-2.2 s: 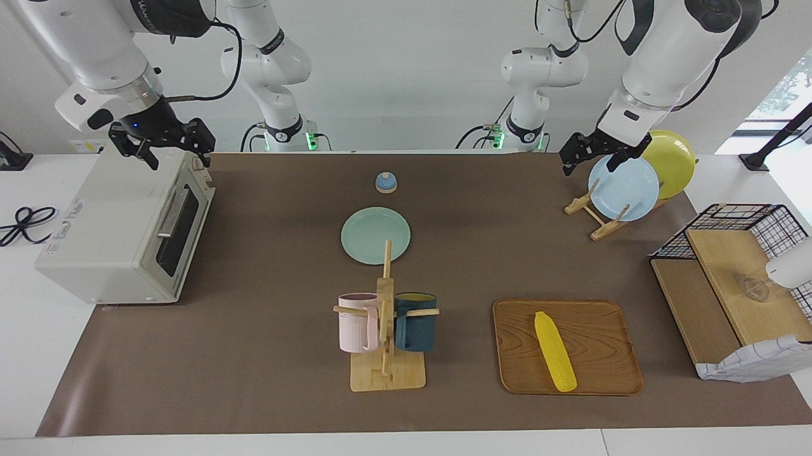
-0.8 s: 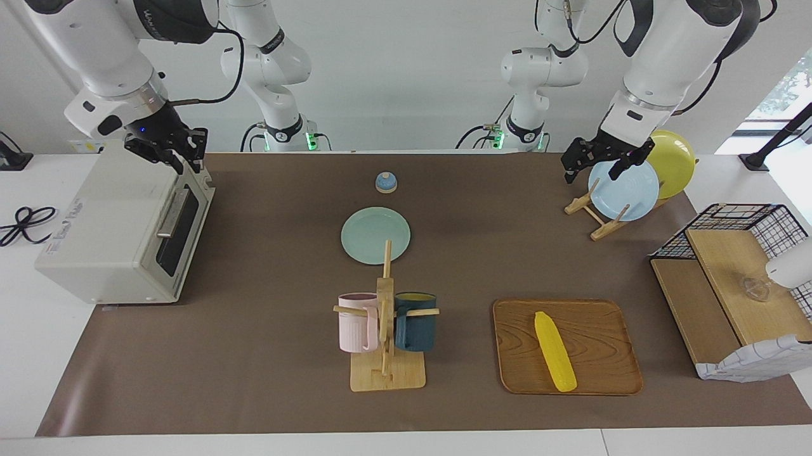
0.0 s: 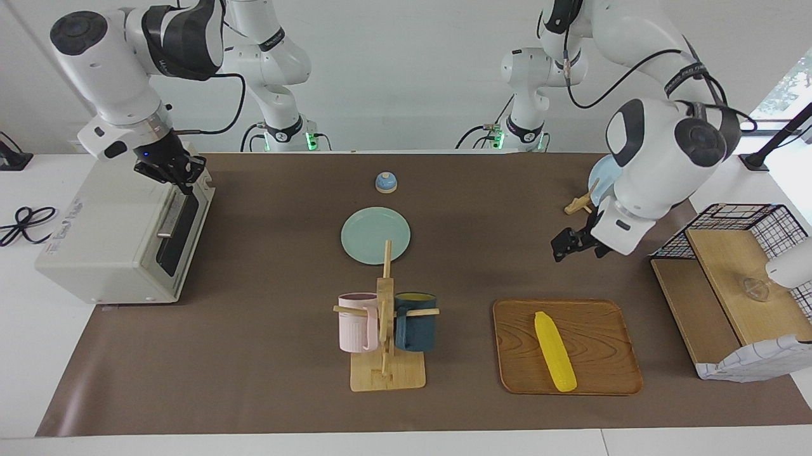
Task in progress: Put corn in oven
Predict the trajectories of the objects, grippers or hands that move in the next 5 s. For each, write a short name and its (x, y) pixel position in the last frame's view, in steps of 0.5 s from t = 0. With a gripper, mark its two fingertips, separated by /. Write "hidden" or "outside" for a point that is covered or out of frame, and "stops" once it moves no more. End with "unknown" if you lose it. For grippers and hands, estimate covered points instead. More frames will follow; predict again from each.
yellow corn cob: (554, 351) (554, 351) (554, 351) (554, 351) (553, 351) (554, 326) (495, 265) (431, 233) (383, 225) (378, 231) (377, 234)
oven door with glass window: (180, 232) (180, 232) (180, 232) (180, 232) (180, 232) (184, 234) (199, 241) (212, 246) (219, 250) stops
robot's left gripper: (560, 260)/(598, 256) (538, 326)/(575, 322) (530, 341)/(567, 339) (532, 344)/(569, 342) (545, 348)/(565, 347) (543, 331)/(564, 329) (489, 250)/(509, 248) (401, 220)/(420, 219) (369, 220)/(387, 221) (368, 225)/(386, 225) (363, 224)/(395, 224)
robot's right gripper: (187, 191)/(188, 191) (189, 201)/(189, 201) (179, 207)/(179, 207) (177, 209)/(177, 209) (178, 210)/(178, 210) (190, 213)/(190, 213) (226, 226)/(227, 226) (250, 245)/(250, 245) (256, 253)/(257, 253) (275, 255)/(275, 255) (267, 257)/(280, 256)

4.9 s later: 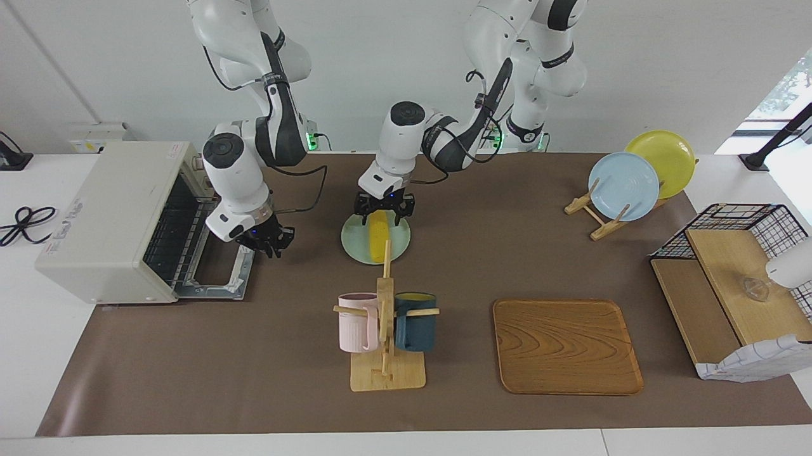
yellow corn cob: (377, 234) (377, 234) (377, 234) (377, 234) (377, 234) (377, 234) (343, 244) (261, 235) (209, 229) (175, 234) (173, 233)
pale green plate: (376, 236) (376, 236) (376, 236) (376, 236) (376, 236) (376, 236) (344, 244) (273, 236) (222, 231) (186, 235) (178, 234)
robot's left gripper: (363, 224)/(393, 224) (406, 227)/(441, 225) (521, 213)/(559, 209) (555, 187)/(594, 184) (555, 174)/(595, 170) stops
robot's right gripper: (270, 256)/(278, 256) (261, 255)/(282, 254) (300, 243)/(329, 242) (394, 228)/(428, 231) (400, 242)/(422, 245) (404, 242)/(413, 243) (389, 242)/(390, 242) (310, 229)/(311, 229) (257, 224)/(258, 224) (221, 228)/(222, 228) (214, 229)/(217, 228)

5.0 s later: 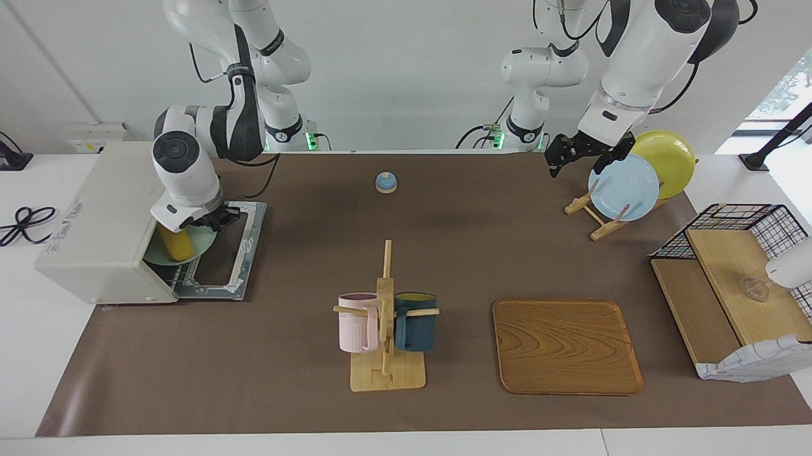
pale green plate: (178, 234) (180, 236) (180, 234) (180, 234) (177, 233) (161, 238) stops
oven door with glass window: (219, 250) (219, 250) (219, 250) (219, 250) (216, 246) (182, 235) stops
robot's right gripper: (215, 229)/(216, 228) (218, 231)/(234, 230) (265, 256)/(265, 256) (263, 254)/(264, 254) (253, 244)/(254, 244) (188, 210)/(189, 210) (169, 199)/(174, 198) (142, 157)/(185, 153) (152, 151)/(201, 150) stops

